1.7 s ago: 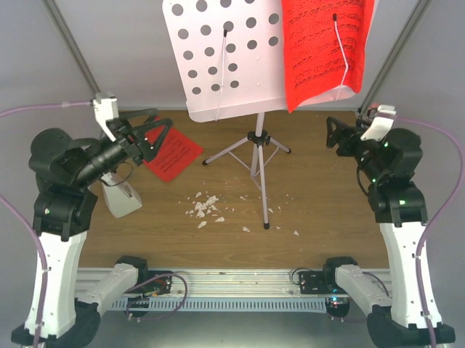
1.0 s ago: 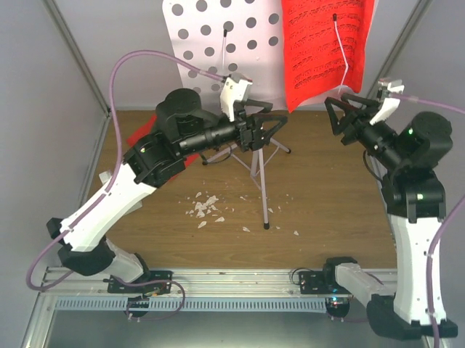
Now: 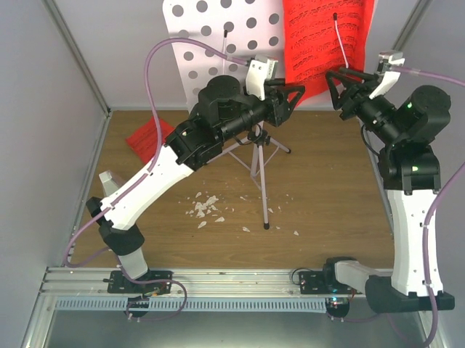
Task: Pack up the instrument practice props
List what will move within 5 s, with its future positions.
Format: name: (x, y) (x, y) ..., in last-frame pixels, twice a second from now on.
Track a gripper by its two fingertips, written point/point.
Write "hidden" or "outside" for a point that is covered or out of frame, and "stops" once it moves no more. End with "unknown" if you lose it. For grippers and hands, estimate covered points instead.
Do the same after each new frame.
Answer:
red sheet music: (325, 44) (325, 44) (324, 44) (323, 44) (323, 44) (323, 44) (318, 44) (291, 76) (271, 120) (245, 155) (209, 162)
robot's left gripper: (290, 84)/(305, 89) (292, 79)/(298, 81) (293, 77)/(293, 77) (293, 77)/(293, 77) (292, 77)/(293, 77) (293, 77)/(293, 77) (282, 73)/(282, 73) (258, 108)/(259, 108) (240, 157)/(240, 157) (221, 193)/(221, 193) (194, 187)/(194, 187)
robot's right gripper: (328, 73)/(340, 70) (328, 72)/(335, 70) (333, 78)/(345, 73) (343, 71)/(357, 66) (337, 68)/(346, 63) (339, 55)/(340, 54) (341, 59)/(342, 58) (341, 59)/(342, 58) (341, 59)/(344, 57) (329, 74)/(351, 62) (336, 95)/(372, 82)

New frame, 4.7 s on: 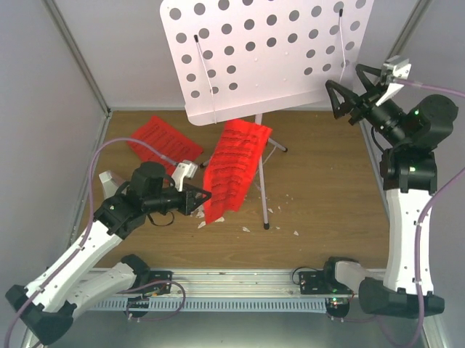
red sheet music: (234, 167) (194, 158) (172, 157) (154, 154) (162, 151) stops
robot's left gripper: (210, 195)/(211, 195) (184, 180)/(184, 180) (160, 174)/(161, 174) (149, 170)/(150, 170) (140, 167)/(148, 165) (125, 148)/(144, 143) (176, 170)/(192, 172) (240, 190)/(254, 195) (253, 176)/(269, 177) (259, 173)/(269, 174) (264, 175)/(268, 176)
robot's right gripper: (328, 82)/(357, 67) (342, 108)/(381, 98) (345, 126)/(384, 121) (339, 137)/(375, 134) (335, 144)/(368, 144) (333, 146)/(364, 149) (324, 154)/(348, 156) (311, 166)/(332, 168) (307, 172)/(326, 175) stops

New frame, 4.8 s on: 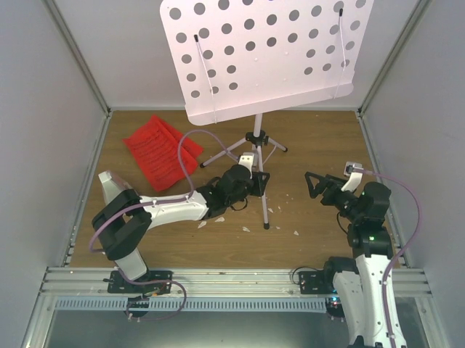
pink music stand: (263, 67) (262, 69) (267, 78) (270, 86) stops
robot's left gripper: (263, 175)/(269, 175) (262, 180)/(265, 181) (250, 198)/(252, 200) (244, 194)/(252, 203) (236, 174)/(251, 192) (238, 175)/(250, 189) (242, 182)/(250, 191) (244, 185)/(250, 192) (247, 189)/(250, 192) stops
robot's right gripper: (307, 174)/(326, 177) (307, 174)/(326, 177) (306, 175)/(325, 178) (298, 181)/(311, 184) (279, 182)/(287, 182) (257, 179)/(264, 178) (262, 168)/(268, 168) (261, 166)/(266, 165) (264, 166)/(269, 166) (258, 169)/(263, 169) (258, 168)/(260, 167)

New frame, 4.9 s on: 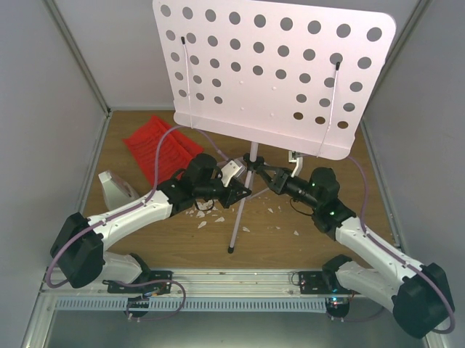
robot's right gripper: (258, 168)/(260, 168) (258, 168)/(260, 167) (257, 168)/(259, 165) (257, 165)/(260, 163) (271, 172)/(296, 157) (268, 180)/(282, 178) (267, 172)/(269, 180) (263, 162)/(265, 171) (259, 162)/(261, 168) stops

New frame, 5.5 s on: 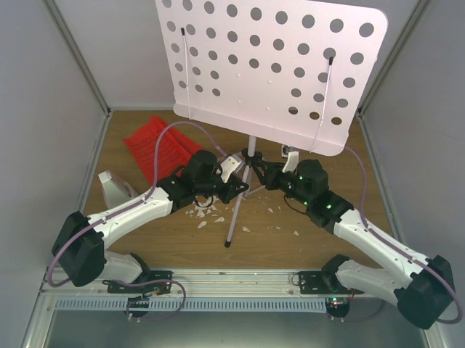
robot's right gripper: (254, 163)/(261, 163) (263, 167)/(274, 170) (255, 168)/(258, 176) (260, 162)/(261, 169) (258, 161)/(260, 166) (258, 162)/(258, 164) (260, 163)/(261, 165) (265, 160)/(268, 163) (260, 158)/(263, 160) stops

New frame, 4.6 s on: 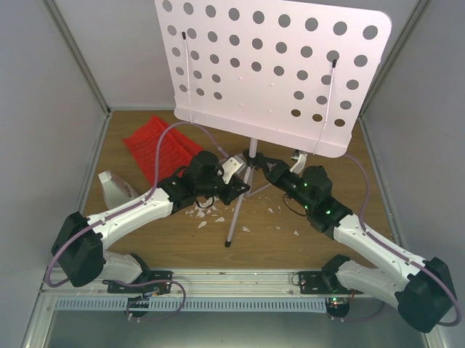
pink music stand: (268, 83) (269, 83) (270, 83) (270, 83) (271, 84) (276, 87) (276, 87) (277, 87) (277, 87) (277, 91) (278, 94)
robot's right gripper: (260, 159)/(263, 161) (259, 161)/(263, 164) (259, 163)/(260, 164) (259, 163)/(261, 163) (258, 165)/(261, 163) (272, 170)/(293, 159) (276, 159)/(288, 148) (267, 143)/(271, 128) (257, 138)/(260, 126) (254, 135)/(255, 131) (256, 141)/(257, 136)

